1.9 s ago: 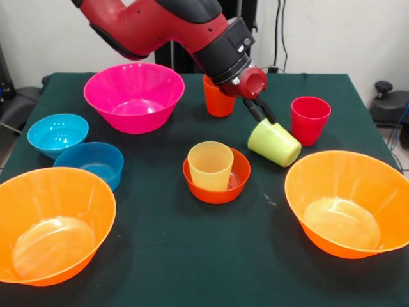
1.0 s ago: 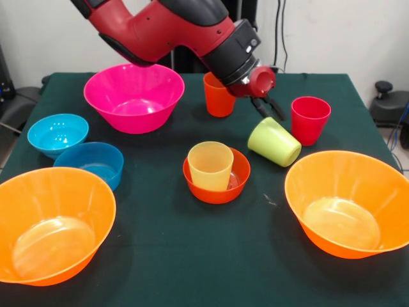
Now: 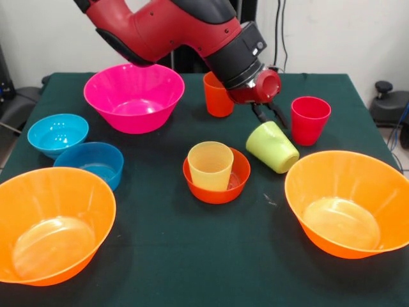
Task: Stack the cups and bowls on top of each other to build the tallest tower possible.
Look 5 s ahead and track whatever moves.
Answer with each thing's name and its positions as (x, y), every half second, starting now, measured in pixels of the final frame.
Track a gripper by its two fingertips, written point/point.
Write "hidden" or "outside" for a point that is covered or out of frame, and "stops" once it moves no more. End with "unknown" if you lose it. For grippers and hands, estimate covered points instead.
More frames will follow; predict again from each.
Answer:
light green cup: (272, 147) (269, 149) (266, 151) (259, 148) (257, 146) (242, 138) (230, 129) (219, 119) (227, 117) (232, 116) (218, 118)
gripper: (286, 128)/(272, 128) (278, 142)/(264, 141) (271, 148)/(259, 147) (265, 154)/(265, 154) (265, 154)/(265, 154) (259, 146)/(259, 146) (243, 134)/(243, 134) (235, 128)/(235, 128) (243, 126)/(243, 126) (245, 128)/(245, 128) (230, 131)/(230, 131)

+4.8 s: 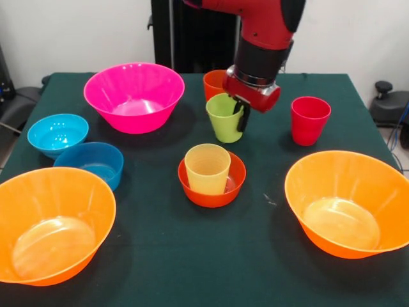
light green cup: (226, 118) (202, 120) (198, 120) (202, 122) (208, 130) (208, 130) (208, 130) (211, 124) (210, 120) (207, 121) (209, 123)
gripper: (237, 130)/(237, 130) (211, 133)/(211, 133) (210, 132)/(210, 132) (214, 132)/(211, 131) (223, 136)/(208, 126) (232, 131)/(217, 121) (235, 131)/(220, 121) (233, 139)/(219, 129) (224, 140)/(219, 136) (216, 137)/(216, 137) (218, 138)/(218, 138)

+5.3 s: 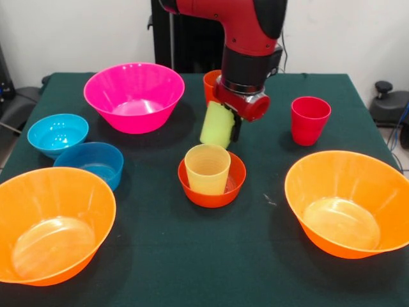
light green cup: (218, 125) (240, 121) (254, 109) (267, 97) (272, 93) (267, 95) (269, 96) (269, 97) (266, 98) (263, 101) (263, 101)
pinkish red cup: (310, 120) (310, 120) (310, 120) (310, 120) (309, 120) (306, 118) (305, 114) (305, 111) stops
gripper: (230, 139)/(230, 139) (252, 134)/(252, 134) (268, 122)/(268, 122) (282, 108)/(282, 108) (286, 107)/(286, 107) (280, 108)/(280, 108) (282, 109)/(282, 109) (281, 109)/(281, 109) (278, 109)/(278, 109) (273, 115)/(261, 105) (270, 117)/(258, 106)

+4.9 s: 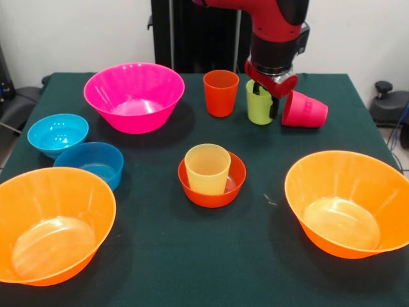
gripper: (270, 117)/(257, 106) (272, 110)/(259, 99) (272, 97)/(258, 87) (275, 94)/(261, 84) (274, 101)/(259, 91) (279, 111)/(262, 100) (286, 130)/(267, 118) (286, 146)/(267, 134) (287, 155)/(268, 143) (289, 159)/(269, 147) (289, 160)/(269, 147)

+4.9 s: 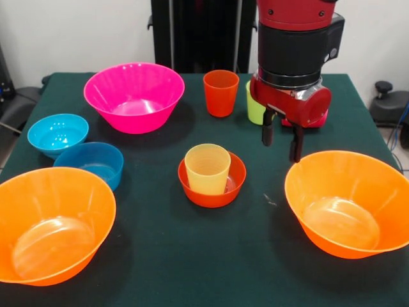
gripper: (289, 160)/(269, 147) (288, 160)/(268, 147) (283, 160)/(263, 147) (278, 162)/(258, 148) (278, 160)/(258, 146) (276, 163)/(256, 149) (269, 162)/(250, 147) (276, 156)/(255, 141) (280, 158)/(259, 143) (287, 164)/(266, 148) (286, 170)/(265, 154)

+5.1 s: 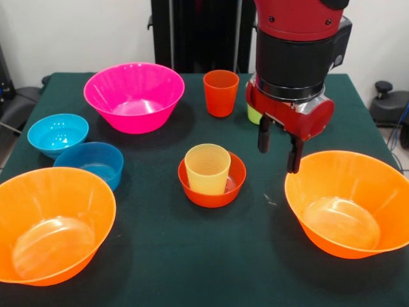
gripper: (286, 171)/(265, 156) (286, 171)/(265, 156) (288, 171)/(267, 155) (290, 171)/(269, 155) (290, 171)/(269, 155) (292, 172)/(270, 156) (303, 178)/(279, 162) (324, 193)/(299, 177) (318, 202)/(295, 186) (317, 201)/(294, 185) (318, 198)/(294, 183)

